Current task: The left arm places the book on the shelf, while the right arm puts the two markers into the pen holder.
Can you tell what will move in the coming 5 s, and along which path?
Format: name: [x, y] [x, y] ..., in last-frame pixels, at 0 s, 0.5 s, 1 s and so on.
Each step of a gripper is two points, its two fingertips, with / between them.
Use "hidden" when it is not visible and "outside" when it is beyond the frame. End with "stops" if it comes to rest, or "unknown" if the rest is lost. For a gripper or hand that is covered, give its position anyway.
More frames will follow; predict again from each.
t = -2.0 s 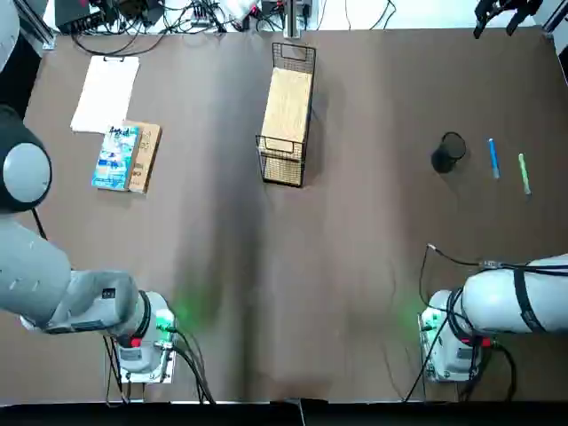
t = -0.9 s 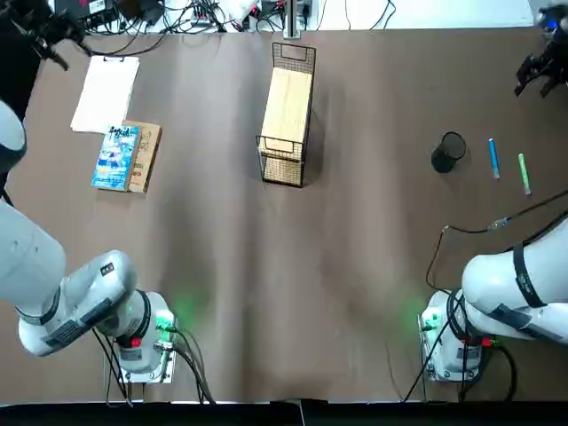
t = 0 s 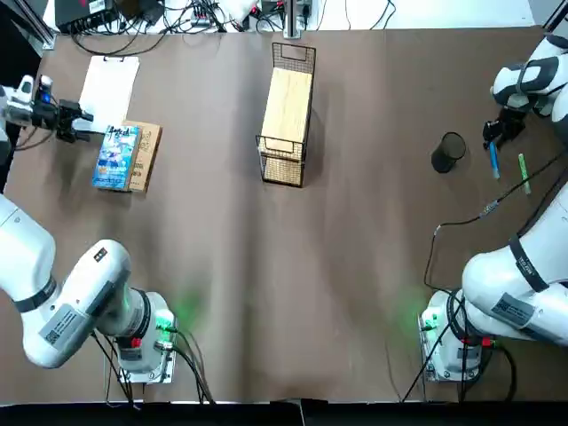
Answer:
blue-covered book: [116, 158] [116, 158] [118, 159] [117, 157] [120, 129] [145, 99] [188, 88] [236, 85] [266, 92] [277, 100] [282, 101]
blue marker: [493, 158] [493, 159] [497, 147] [482, 127] [472, 119] [463, 124] [454, 135] [448, 146] [445, 152] stops
left gripper: [93, 118]/[89, 138] [106, 129]/[95, 152] [114, 137]/[105, 150] [113, 137]/[108, 143] [108, 112]/[104, 119] [130, 83]/[126, 89] [174, 70]/[169, 77] [222, 65]/[218, 72] [253, 72]/[248, 77] [263, 81]/[259, 87] [267, 83]/[263, 88]
right gripper: [485, 147]/[497, 149] [487, 148]/[494, 149] [489, 135]/[494, 136] [476, 112]/[480, 114] [470, 103]/[472, 106] [465, 108]/[465, 112] [477, 109]/[478, 113] [499, 105]/[501, 110] [524, 118]/[531, 121] [527, 140]/[539, 142] [521, 153]/[533, 154]

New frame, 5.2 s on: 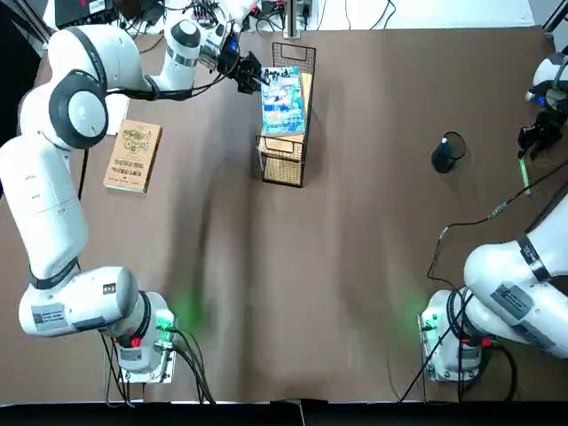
green marker: [524, 174] [514, 160] [503, 146] [492, 132] [481, 131] [469, 130] [457, 138] [451, 148] stops
left gripper: [269, 83]/[264, 89] [258, 79]/[249, 90] [247, 76]/[234, 91] [236, 73]/[220, 91] outside outside outside outside outside outside outside
right gripper: [519, 157]/[532, 159] [508, 143]/[518, 146] [497, 130]/[504, 132] [486, 117]/[490, 120] [479, 115]/[482, 118] [471, 114]/[473, 117] [465, 114]/[466, 119] [465, 114]/[467, 119] [469, 102]/[472, 107] [470, 80]/[479, 86] [469, 56]/[489, 61]

